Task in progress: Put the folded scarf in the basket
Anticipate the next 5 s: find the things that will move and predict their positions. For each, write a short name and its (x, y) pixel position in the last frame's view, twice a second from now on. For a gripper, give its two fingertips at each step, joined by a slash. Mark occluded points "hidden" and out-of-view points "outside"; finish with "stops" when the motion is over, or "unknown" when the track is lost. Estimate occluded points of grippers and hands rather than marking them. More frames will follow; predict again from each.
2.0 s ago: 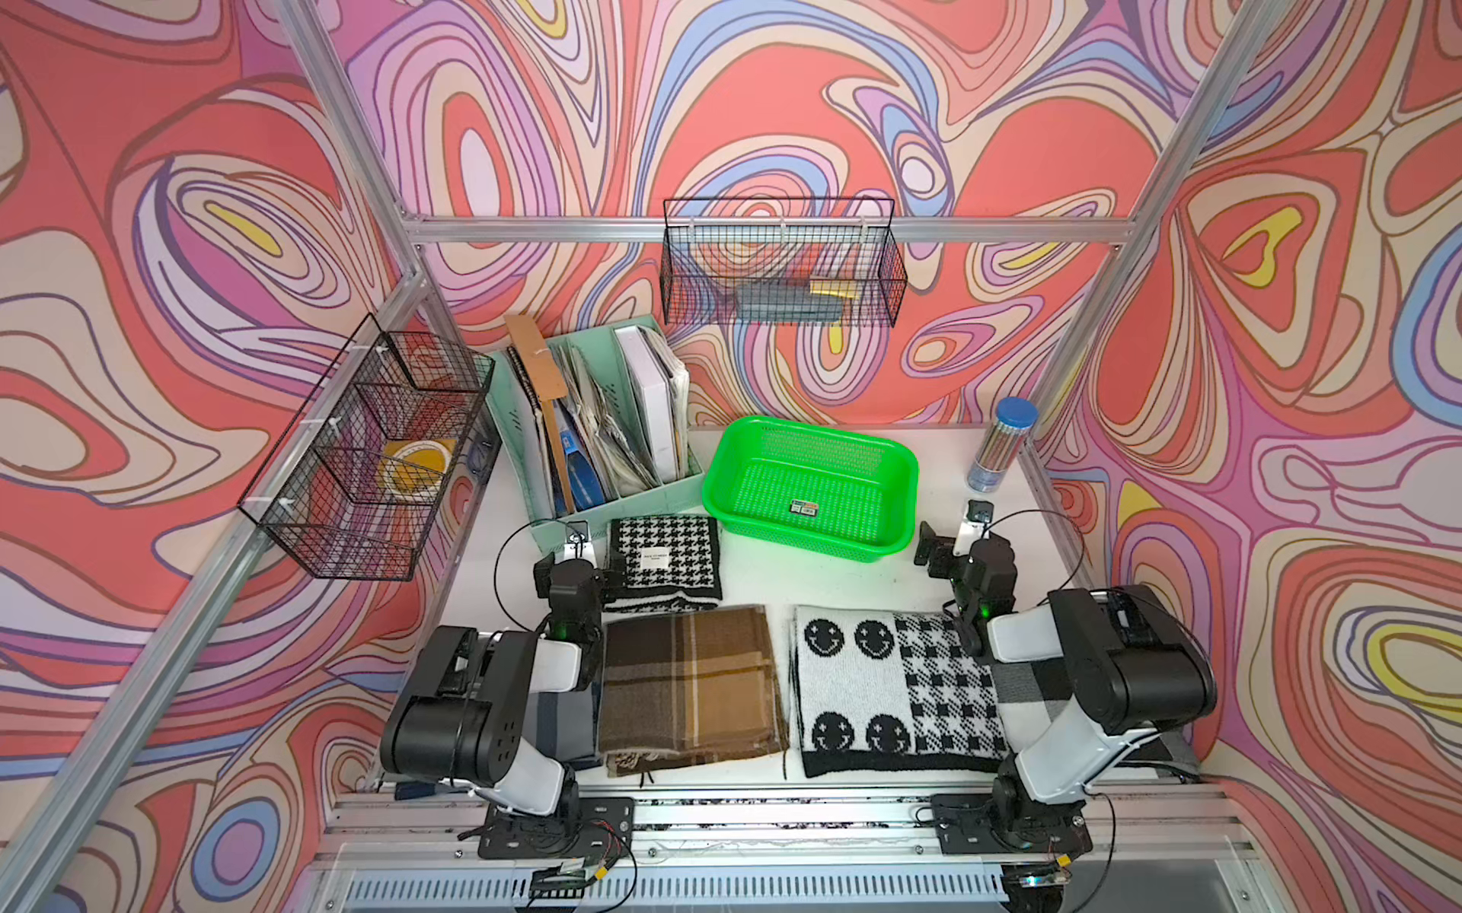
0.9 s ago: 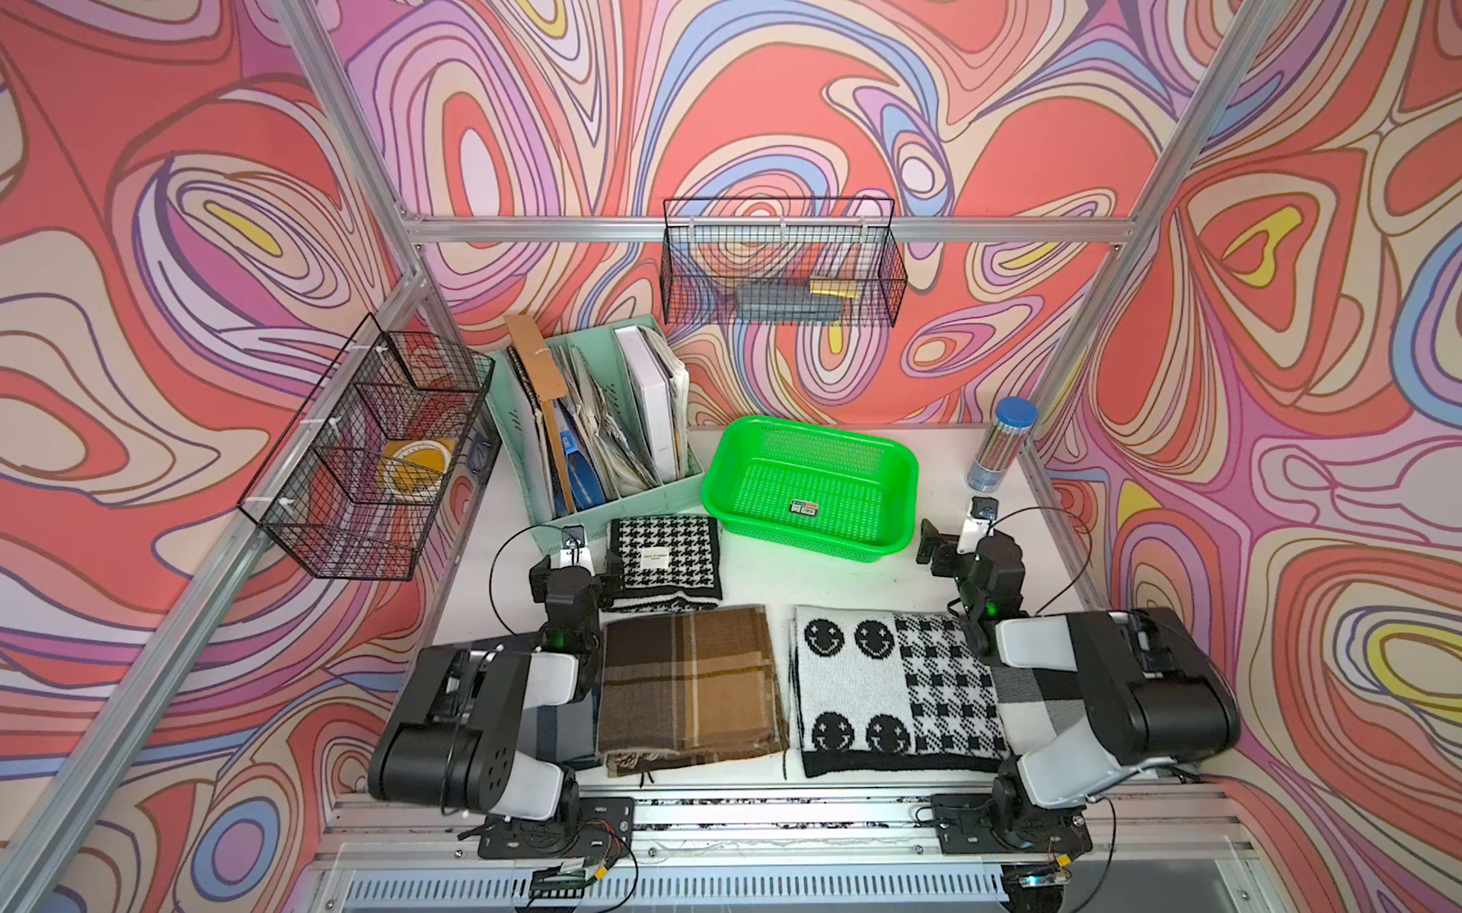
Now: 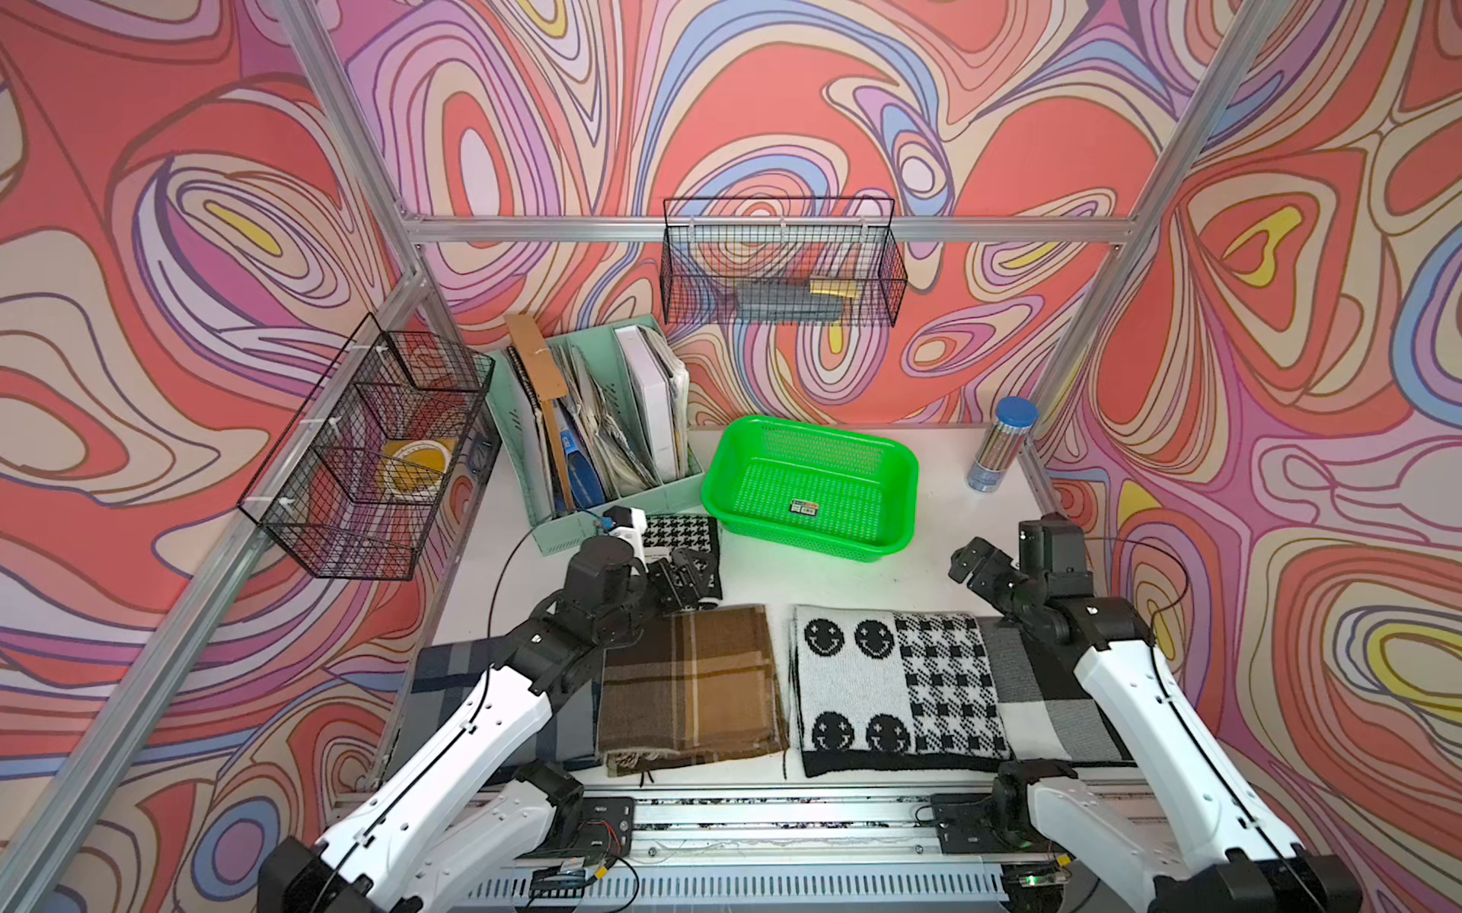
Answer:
smiley and houndstooth scarf: (900, 689) (900, 689) (900, 689) (900, 689) (900, 689) (898, 685) (884, 669) stops
robot's left gripper: (673, 576)/(713, 559) (764, 648)/(809, 639) (783, 663)/(823, 654) (783, 672)/(823, 664) (789, 675)/(826, 668) (816, 660)/(818, 659) (798, 643)/(801, 642) stops
robot's right gripper: (958, 557)/(1008, 592) (949, 591)/(996, 628) (948, 595)/(993, 633) (943, 601)/(988, 638) (939, 607)/(982, 644) (936, 617)/(980, 653) (944, 605)/(991, 640) (932, 603)/(973, 631) (924, 608)/(962, 637) (921, 612)/(949, 636) (940, 603)/(942, 605)

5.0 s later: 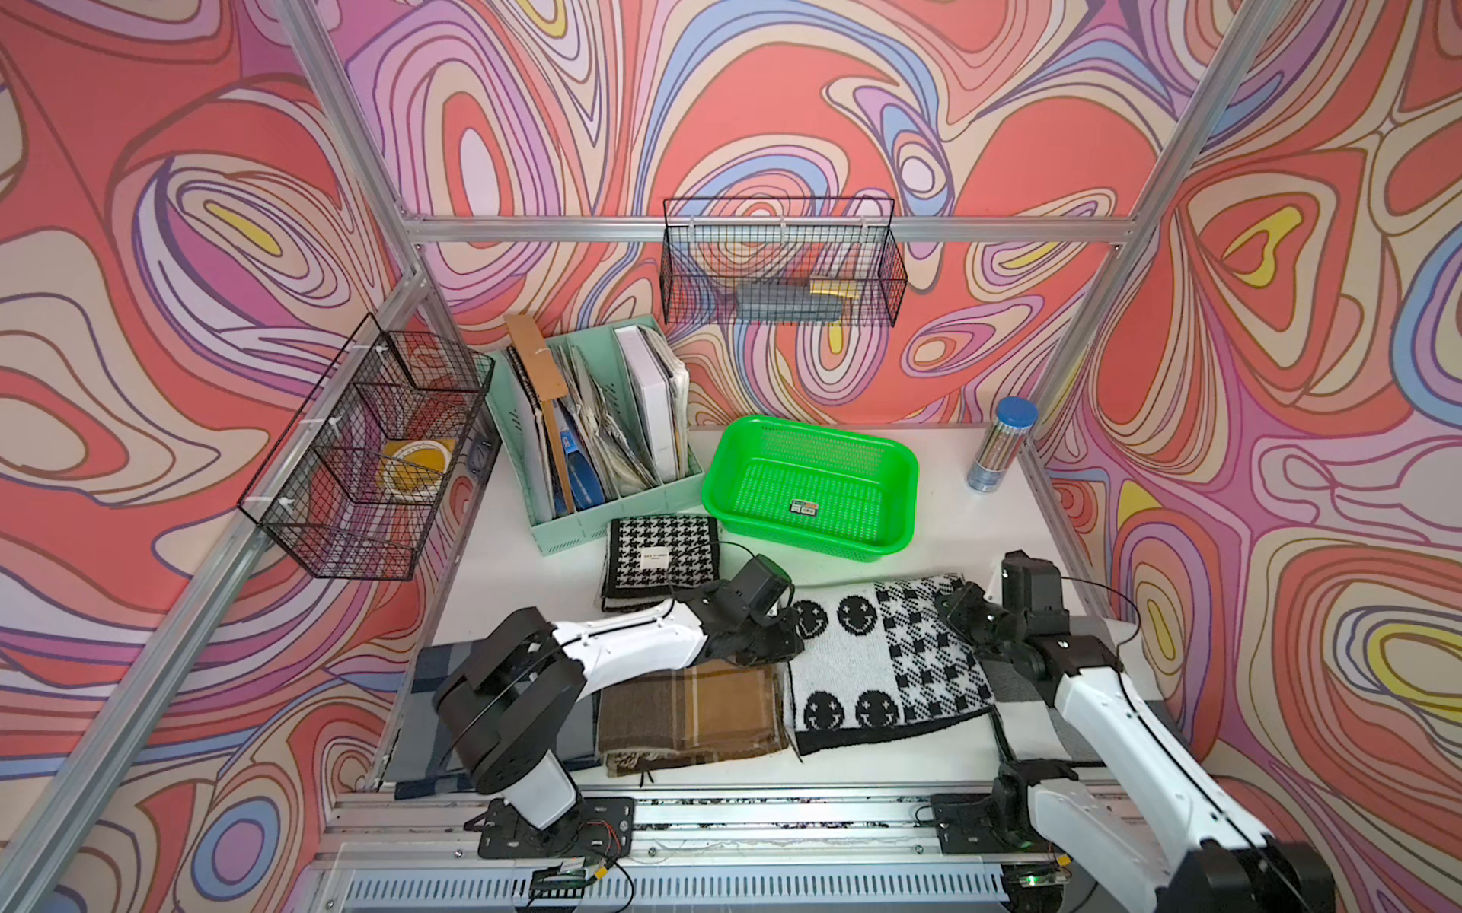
smiley and houndstooth scarf: (886, 660) (893, 600) (854, 507) (822, 466) (816, 470) (811, 484) stops
robot's left gripper: (800, 648)/(803, 647) (814, 584)/(816, 584) (784, 482)/(787, 482) (766, 423)/(769, 423) (758, 434)/(761, 434) (760, 449)/(762, 449) (743, 444)/(784, 443) (763, 428)/(813, 422) (751, 515)/(802, 509) (669, 609)/(721, 596) (635, 640)/(689, 621)
robot's right gripper: (940, 603)/(942, 605) (948, 546)/(950, 549) (926, 471)/(928, 473) (889, 441)/(890, 443) (880, 444)/(881, 446) (872, 462)/(874, 464) (866, 452)/(884, 471) (892, 423)/(917, 441) (877, 471)/(887, 477) (861, 472)/(869, 476) (864, 483)/(872, 487)

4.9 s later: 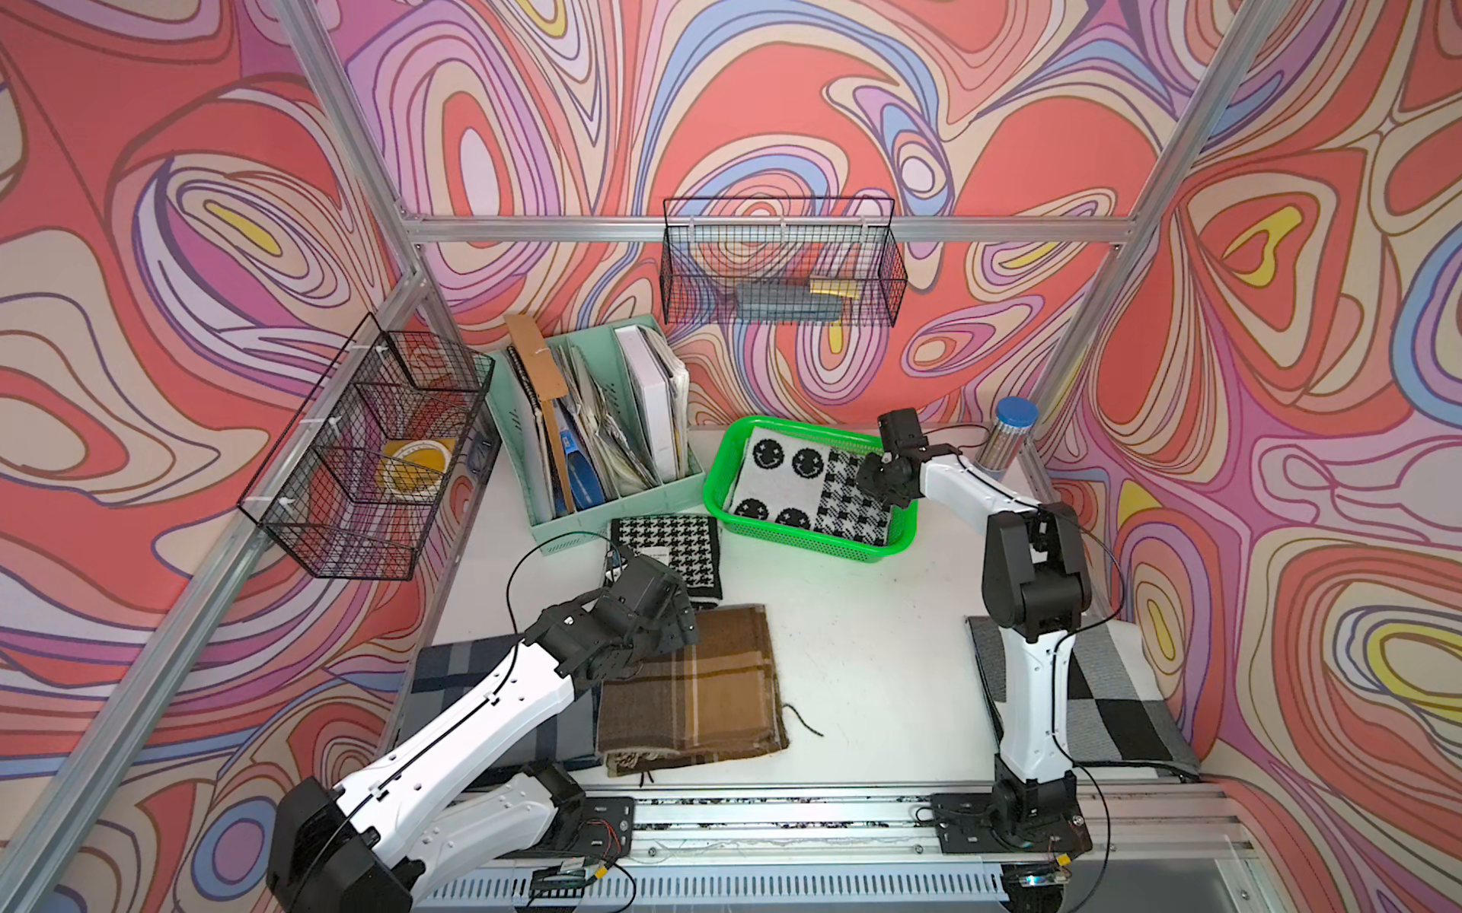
brown plaid scarf: (690, 689) (690, 689) (690, 689) (690, 689) (690, 689) (774, 684) (800, 682) (802, 682) (803, 682) (809, 671) (820, 564)
robot's left gripper: (637, 638)/(690, 618) (621, 658)/(675, 635) (618, 669)/(667, 638) (619, 673)/(665, 638) (631, 673)/(676, 638) (650, 665)/(697, 635) (689, 662)/(732, 642) (697, 679)/(738, 664) (717, 678)/(739, 670) (738, 658)/(739, 658) (760, 551)/(762, 551)
robot's right gripper: (865, 485)/(872, 489) (862, 470)/(885, 483) (769, 624)/(806, 632) (739, 647)/(776, 655) (745, 656)/(756, 657) (826, 651)/(828, 651) (852, 646)/(885, 659) (850, 648)/(880, 661) (855, 655)/(863, 658) (857, 631)/(858, 631) (860, 533)/(862, 534)

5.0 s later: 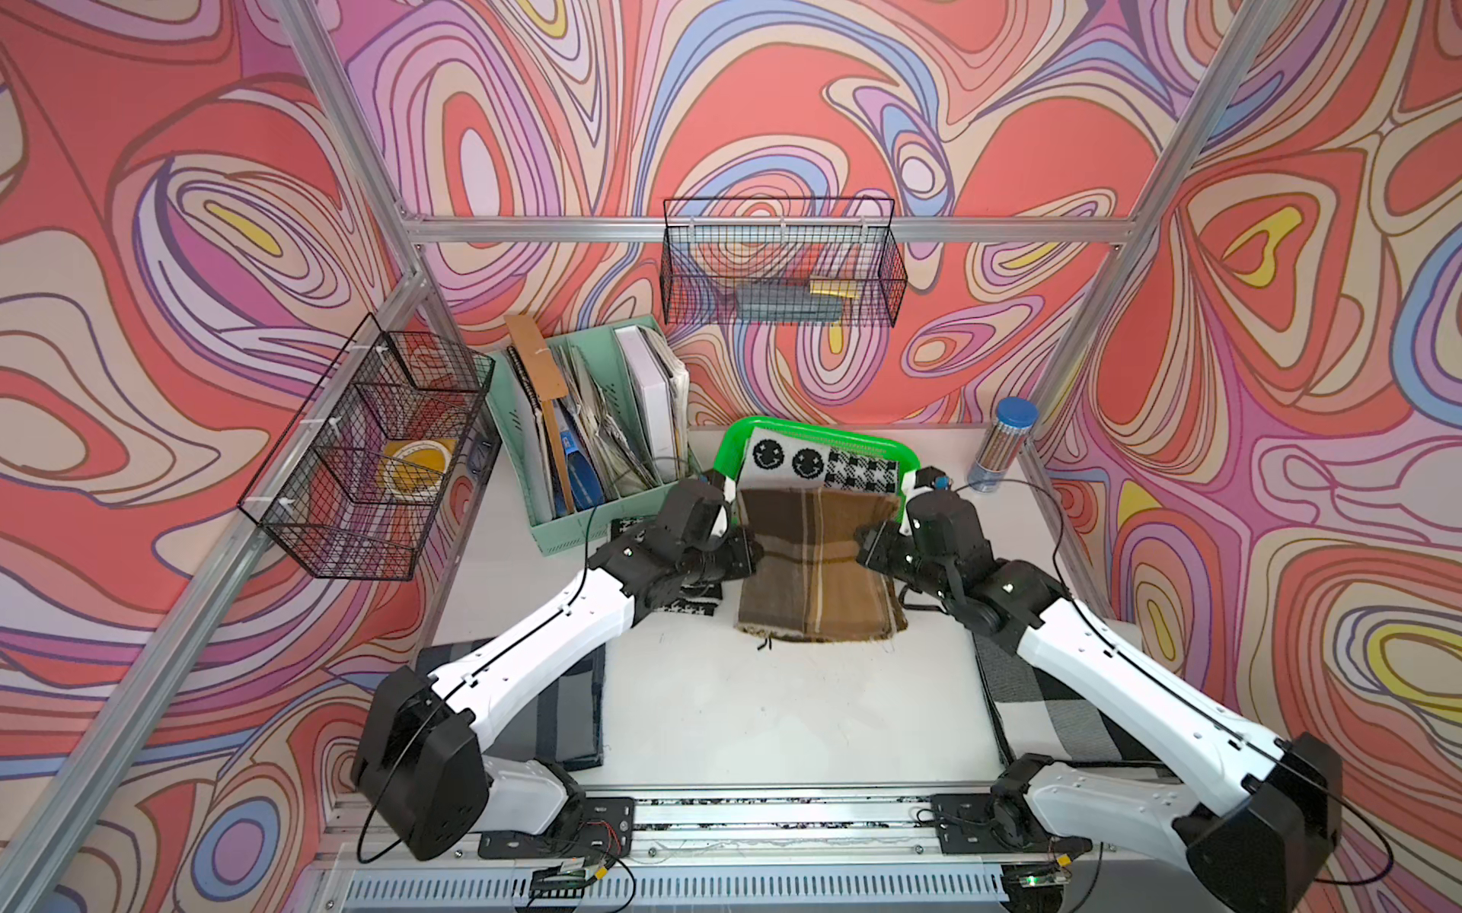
brown plaid scarf: (820, 564) (816, 468) (813, 470) stops
navy and gray plaid scarf: (500, 710) (500, 710) (500, 710) (500, 710) (500, 710) (500, 710) (500, 710) (500, 710) (580, 708) (697, 697) (754, 687)
robot's left gripper: (760, 551)/(762, 551) (772, 446)/(774, 446) (769, 445)/(770, 445) (740, 447)/(788, 437) (683, 532)/(733, 514) (597, 620)/(649, 592) (568, 641)/(621, 608) (561, 651)/(614, 616) (565, 652)/(618, 618) (624, 648)/(673, 619) (637, 668)/(688, 644)
robot's right gripper: (860, 533)/(862, 534) (868, 447)/(870, 447) (870, 449)/(871, 450) (859, 443)/(899, 461) (811, 503)/(847, 516) (685, 636)/(713, 637) (617, 670)/(637, 671) (589, 673)/(606, 675) (624, 689)/(625, 689) (787, 670)/(787, 671) (840, 629)/(878, 646)

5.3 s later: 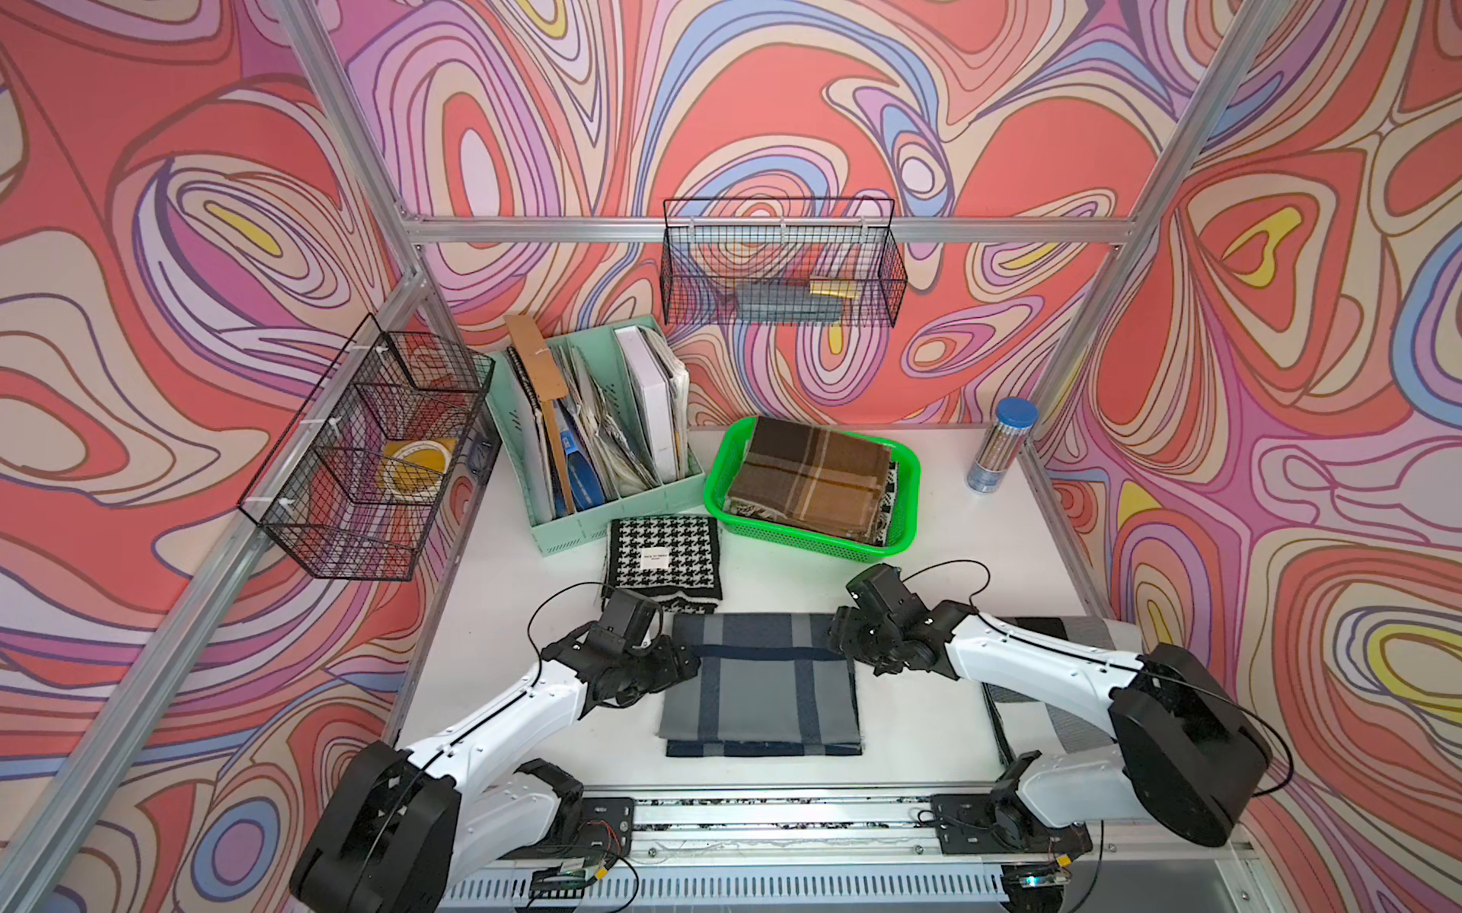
navy and gray plaid scarf: (763, 685) (768, 682) (778, 646) (797, 546) (816, 466) (814, 475) stops
robot's left gripper: (655, 682)/(699, 662) (685, 676)/(694, 672) (694, 652)/(697, 651) (739, 508)/(741, 507) (755, 437)/(757, 436) (739, 431)/(768, 421) (683, 490)/(732, 468) (638, 615)/(686, 591) (648, 658)/(691, 633) (664, 661)/(705, 639) (667, 668)/(708, 646)
robot's right gripper: (828, 635)/(862, 648) (827, 645)/(829, 646) (853, 611)/(855, 612) (880, 524)/(882, 525) (895, 445)/(897, 446) (882, 435)/(903, 444) (880, 453)/(909, 471) (754, 572)/(785, 583) (853, 595)/(892, 611) (959, 625)/(994, 650) (961, 636)/(989, 660)

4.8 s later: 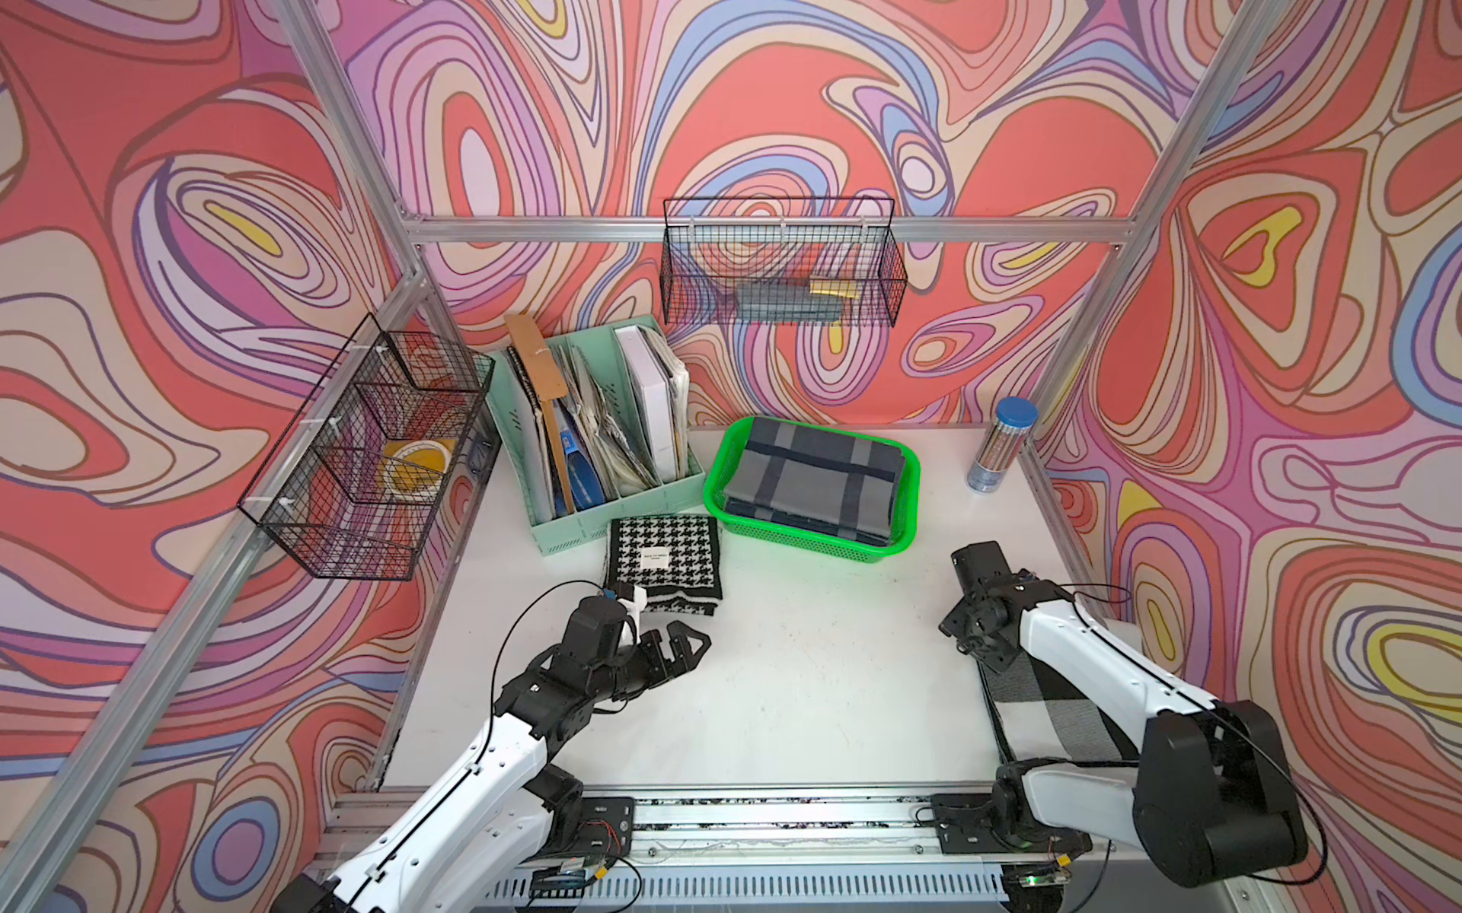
black and gray checked scarf: (1076, 692) (1076, 692) (1061, 690) (932, 669) (818, 644) (818, 644) (820, 682) (822, 682) (822, 682) (822, 686) (831, 616)
robot's left gripper: (668, 664)/(709, 642) (667, 668)/(708, 646) (661, 673)/(704, 652) (659, 673)/(701, 652) (656, 676)/(700, 653) (670, 664)/(712, 639) (677, 647)/(718, 620) (698, 648)/(743, 629) (708, 657)/(749, 641) (742, 664)/(747, 663) (768, 594)/(771, 594)
robot's right gripper: (957, 630)/(987, 655) (967, 649)/(982, 661) (967, 654)/(968, 655) (832, 635)/(833, 635) (804, 600)/(835, 611) (840, 643)/(861, 650) (843, 682)/(877, 695) (882, 624)/(915, 644) (881, 629)/(912, 650) (887, 650)/(890, 652) (905, 587)/(907, 589)

